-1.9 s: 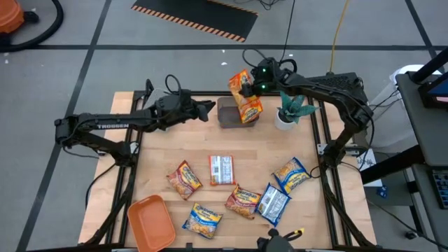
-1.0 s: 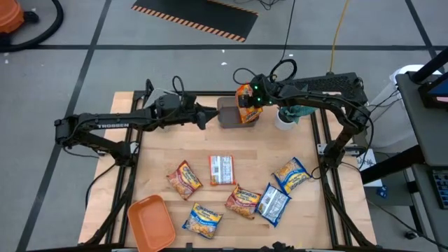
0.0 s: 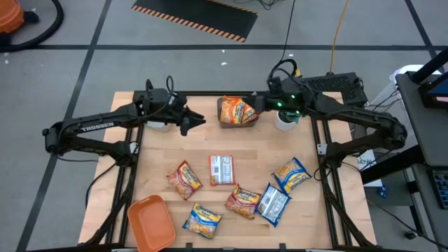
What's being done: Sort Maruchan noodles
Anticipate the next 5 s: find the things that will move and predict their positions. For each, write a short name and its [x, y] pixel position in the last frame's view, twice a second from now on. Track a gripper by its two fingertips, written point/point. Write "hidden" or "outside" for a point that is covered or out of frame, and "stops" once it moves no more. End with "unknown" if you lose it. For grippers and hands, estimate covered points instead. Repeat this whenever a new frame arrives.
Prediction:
red noodle packet: [184, 180] [184, 180] [184, 180] [184, 180] [184, 180] [184, 180] [184, 180] [184, 180] [184, 181] [184, 179] [187, 169]
robot's left gripper: [204, 117]/[206, 121] [202, 118]/[205, 121] [199, 131]/[203, 134] [182, 148]/[188, 150] [181, 160]/[187, 161] [179, 163]/[192, 164] [180, 160]/[193, 162] [181, 159]/[190, 163] [179, 162]/[187, 165] [185, 165]/[185, 165] [189, 151]/[189, 151]
robot's right gripper: [243, 98]/[247, 97] [250, 121]/[253, 117] [259, 137]/[260, 131] [262, 140]/[262, 133] [261, 139]/[261, 132] [257, 133]/[258, 126] [251, 122]/[254, 116] [248, 119]/[252, 114] [248, 115]/[252, 111] [247, 112]/[251, 109] [245, 117]/[250, 114]

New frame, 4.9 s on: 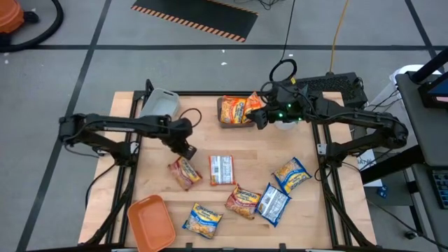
red noodle packet: [185, 173] [196, 152] [204, 136] [211, 121] [213, 113] [212, 109] [214, 107] stops
robot's left gripper: [188, 154]/[188, 154] [195, 139]/[195, 139] [207, 123]/[207, 123] [209, 105]/[209, 105] [206, 92]/[206, 92] [205, 89]/[205, 89] [209, 92]/[209, 92] [212, 93]/[212, 93] stops
robot's right gripper: [246, 115]/[250, 113] [240, 119]/[245, 116] [239, 120]/[243, 116] [242, 107]/[248, 101] [244, 101]/[249, 93] [240, 106]/[244, 98] [230, 108]/[235, 100] [224, 112]/[228, 103] [214, 111]/[219, 102] [213, 112]/[219, 105] [214, 111]/[217, 106]

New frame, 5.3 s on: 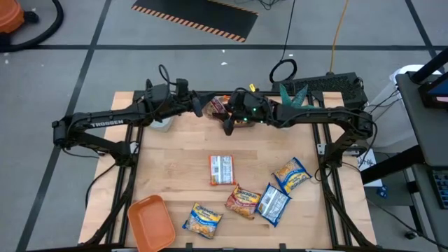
red noodle packet: [216, 108] [216, 111] [213, 117] [227, 118] [233, 123] [233, 126] [232, 124] [229, 120] [217, 112] [205, 105] [186, 99]
robot's left gripper: [215, 93]/[215, 93] [214, 92]/[216, 94] [209, 85]/[214, 90] [212, 94]/[218, 102] [217, 112]/[222, 121] [228, 125]/[231, 134] [230, 126]/[231, 131] [228, 122]/[229, 127] [220, 113]/[220, 117] [201, 109]/[202, 114] [181, 100]/[185, 103]
robot's right gripper: [213, 113]/[216, 109] [214, 117]/[216, 112] [220, 122]/[220, 118] [233, 123]/[231, 120] [240, 127]/[238, 123] [239, 129]/[238, 125] [238, 127]/[237, 123] [237, 118]/[237, 111] [237, 103]/[241, 96] [239, 94]/[243, 88] [242, 88]/[248, 83]

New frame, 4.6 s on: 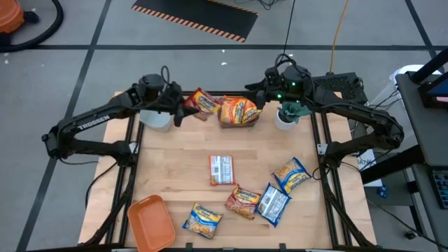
red noodle packet: [202, 104] [182, 98] [169, 95] [161, 93] [162, 97] [165, 102] [168, 106] stops
robot's left gripper: [197, 106]/[199, 111] [175, 100]/[180, 104] [160, 97]/[166, 100] [152, 100]/[158, 101] [157, 101]/[163, 101] [158, 105]/[168, 105] [166, 104]/[177, 104] [183, 113]/[192, 115] [197, 141]/[204, 146] [197, 157]/[202, 165] [196, 165]/[199, 175]
robot's right gripper: [240, 91]/[245, 86] [242, 88]/[247, 84] [242, 88]/[248, 84] [244, 89]/[249, 82] [248, 91]/[251, 84] [262, 95]/[264, 87] [272, 104]/[274, 97] [277, 118]/[279, 113] [270, 127]/[275, 122] [263, 157]/[267, 149] [260, 183]/[262, 171]

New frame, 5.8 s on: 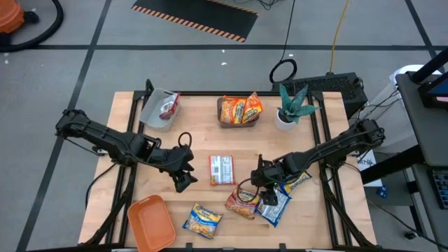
red noodle packet: [243, 202] [242, 202] [242, 202] [242, 198] [243, 191] [244, 184] [244, 181] [245, 180] [245, 179] [248, 177] [250, 176]
robot's left gripper: [194, 169]/[198, 180] [194, 169]/[197, 180] [194, 164]/[199, 174] [197, 153]/[204, 161] [222, 166]/[228, 173] [228, 162]/[234, 169] [231, 156]/[237, 167] [238, 169]/[240, 181] [238, 175]/[240, 183] [240, 174]/[241, 178] [240, 174]/[241, 178]
robot's right gripper: [259, 196]/[258, 184] [260, 199]/[258, 188] [258, 197]/[256, 190] [255, 193]/[255, 193] [251, 182]/[251, 182] [253, 172]/[253, 172] [253, 172]/[253, 172] [252, 169]/[252, 169] [251, 166]/[251, 166] [250, 164]/[250, 164] [251, 164]/[251, 160]

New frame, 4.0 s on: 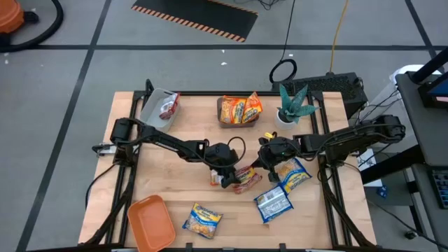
red noodle packet: [245, 179] [248, 177] [250, 176] [249, 168] [236, 138] [223, 109] [205, 95] [185, 92] [164, 89] [162, 93] [165, 98]
robot's left gripper: [238, 175]/[240, 183] [240, 174]/[241, 178] [240, 174]/[241, 178] [247, 170]/[248, 173] [249, 146]/[250, 149] [225, 110]/[228, 113] [192, 97]/[196, 100] [169, 89]/[174, 92] [155, 89]/[159, 91] [157, 95]/[162, 98] [157, 99]/[163, 101]
robot's right gripper: [251, 166]/[251, 166] [250, 164]/[250, 164] [251, 164]/[251, 160] [255, 148]/[255, 143] [272, 116]/[273, 111] [272, 120]/[272, 116] [270, 117]/[271, 115] [264, 125]/[264, 125] [254, 130]/[254, 130] [251, 133]/[251, 133] [250, 141]/[250, 141]

